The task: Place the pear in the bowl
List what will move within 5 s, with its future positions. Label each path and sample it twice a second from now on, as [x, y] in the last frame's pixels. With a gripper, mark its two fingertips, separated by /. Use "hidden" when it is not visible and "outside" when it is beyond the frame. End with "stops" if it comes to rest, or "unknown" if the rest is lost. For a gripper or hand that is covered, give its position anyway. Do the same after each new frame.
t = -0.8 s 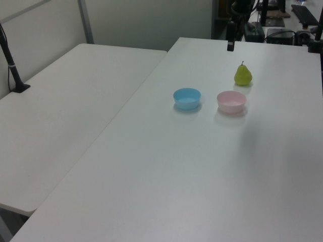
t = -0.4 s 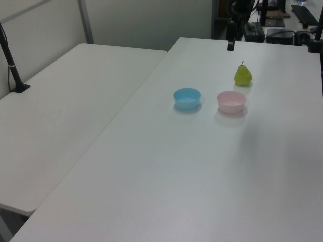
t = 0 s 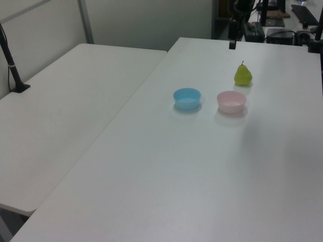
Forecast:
green pear: [243, 76] [243, 76] [243, 76] [243, 76] [243, 75] [244, 71] [237, 73] [229, 84] [228, 93] [231, 99] [232, 100]
gripper: [238, 39]/[233, 49] [248, 32]/[243, 40] [248, 47]/[244, 56] [247, 64]/[243, 74] [243, 73]/[241, 80] [245, 70]/[243, 77] [238, 70]/[235, 77] [229, 80]/[225, 88] [230, 91]/[226, 99] [230, 91]/[224, 102] [228, 71]/[221, 82]

